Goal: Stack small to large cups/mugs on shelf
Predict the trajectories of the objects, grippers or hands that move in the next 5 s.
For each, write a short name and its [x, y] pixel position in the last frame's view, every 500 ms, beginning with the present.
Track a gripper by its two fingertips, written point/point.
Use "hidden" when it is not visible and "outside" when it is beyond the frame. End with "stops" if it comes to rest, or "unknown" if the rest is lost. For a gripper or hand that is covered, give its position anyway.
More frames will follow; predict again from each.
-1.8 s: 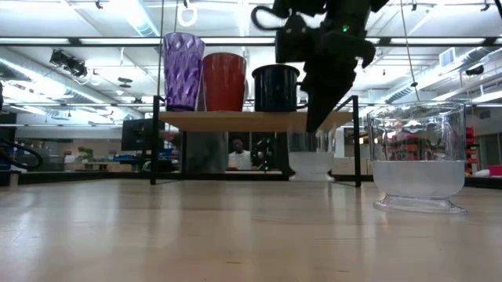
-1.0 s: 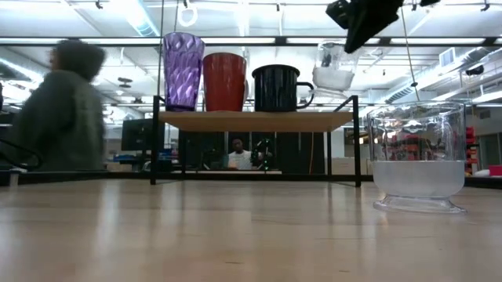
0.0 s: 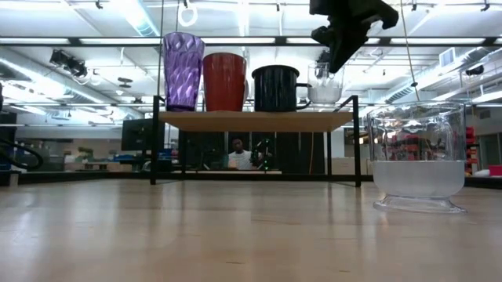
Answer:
robot's right gripper: [332, 72]/[332, 72] [332, 76]/[332, 76] [332, 77]/[332, 77] [334, 78]/[332, 79] [334, 80]/[331, 80] [331, 79]/[327, 79] [334, 74]/[327, 75] [336, 45]/[328, 49] [344, 27]/[331, 43] [426, 25]/[391, 51] [478, 88]/[428, 103]

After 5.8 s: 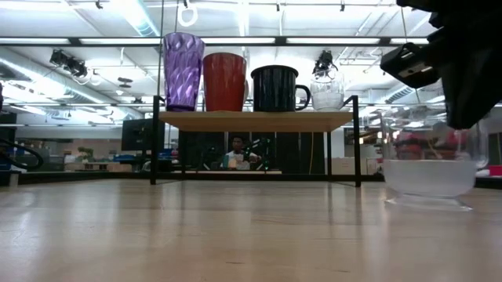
clear footed glass mug: [431, 156] [383, 81] [340, 23] [321, 38] [321, 65] [325, 88] [325, 93] stops
robot's left gripper: outside outside outside outside outside [160, 3]/[157, 1] [149, 3]/outside stops
robot's right gripper: [456, 130]/[450, 130] [428, 59]/[427, 60] outside [324, 27]/[324, 27] [323, 53]/[323, 53] [323, 76]/[323, 76] [321, 76]/[321, 76] [321, 88]/[321, 88] [323, 88]/[322, 89] [321, 88]/[318, 89] [322, 87]/[318, 88]

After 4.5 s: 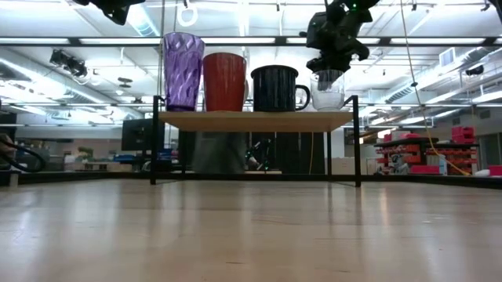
robot's left gripper: [149, 3]/[146, 1] [149, 4]/[146, 1] outside [139, 12]/[136, 9] [146, 32]/[144, 29] [148, 66]/[147, 65] [142, 88]/[142, 88] [138, 82]/[138, 82] [136, 77]/[136, 77] [133, 73]/[133, 73] [139, 81]/[139, 81]
robot's right gripper: [321, 88]/[318, 89] [322, 87]/[318, 88] [325, 70]/[321, 72] [326, 36]/[325, 38] [348, 27]/[348, 27] [358, 36]/[358, 36] [359, 53]/[359, 53] [373, 66]/[373, 67] [380, 67]/[380, 67] [380, 72]/[380, 72] [380, 72]/[380, 72]

